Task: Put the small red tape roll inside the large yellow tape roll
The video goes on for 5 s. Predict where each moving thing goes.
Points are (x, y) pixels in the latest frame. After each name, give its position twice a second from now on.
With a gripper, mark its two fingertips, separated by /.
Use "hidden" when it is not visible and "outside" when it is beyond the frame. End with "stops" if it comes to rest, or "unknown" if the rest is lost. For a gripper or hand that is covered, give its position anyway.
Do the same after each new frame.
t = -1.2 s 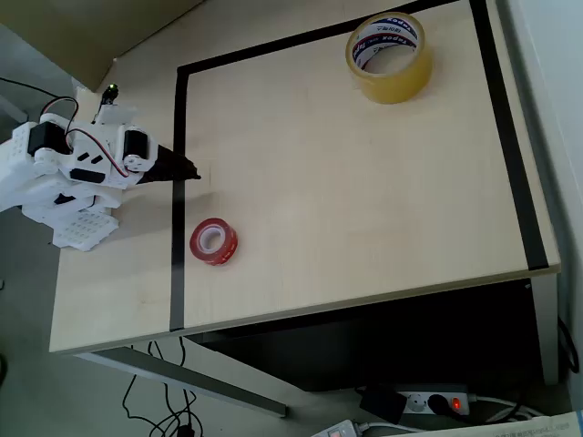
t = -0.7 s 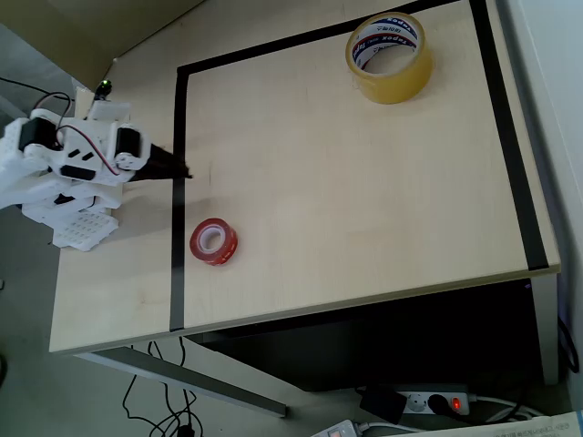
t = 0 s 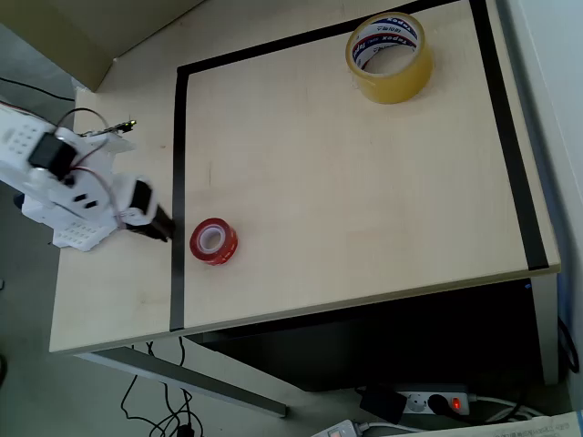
small red tape roll: (213, 241) (212, 245) (210, 248) (208, 243) (217, 189) (283, 102) (381, 112) (367, 65) (353, 19) (363, 16) (374, 31)
gripper: (169, 237)/(172, 237) (195, 239)/(218, 233) (217, 248)/(241, 243) (224, 247)/(231, 246) (216, 187)/(220, 182) (293, 81)/(294, 72) (391, 88)/(393, 81) (376, 63)/(378, 55) outside outside (381, 10)/(382, 1)

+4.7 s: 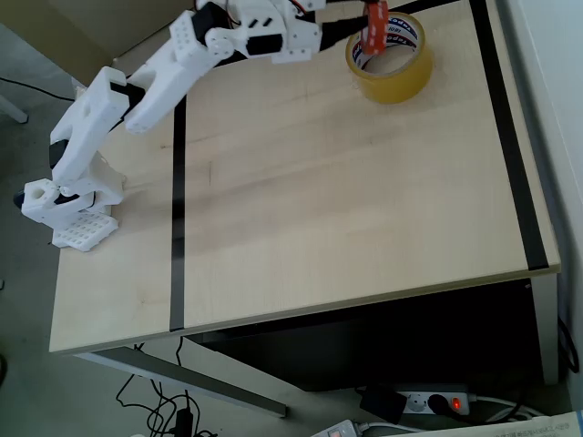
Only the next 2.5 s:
small red tape roll: (374, 27) (374, 33) (385, 47) (397, 58) stops
gripper: (381, 6)/outside (380, 8)/outside (361, 27)/(366, 1) (304, 91)/(304, 91) (184, 84)/(184, 84) (199, 180)/(199, 180)

